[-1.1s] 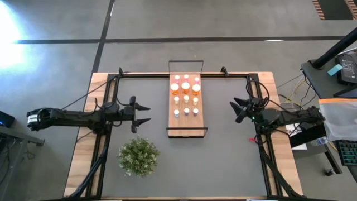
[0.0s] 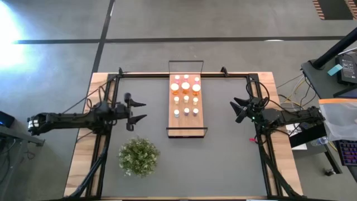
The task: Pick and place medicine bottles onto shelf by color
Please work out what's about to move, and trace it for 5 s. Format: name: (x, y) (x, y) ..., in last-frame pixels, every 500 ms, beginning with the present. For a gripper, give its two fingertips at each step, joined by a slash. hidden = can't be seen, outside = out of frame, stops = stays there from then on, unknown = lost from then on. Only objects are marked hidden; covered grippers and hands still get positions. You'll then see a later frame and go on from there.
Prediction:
robot's left gripper: (146, 105)/(147, 114) (134, 100)/(135, 109) (138, 104)/(139, 114) (142, 109)/(142, 118) stops

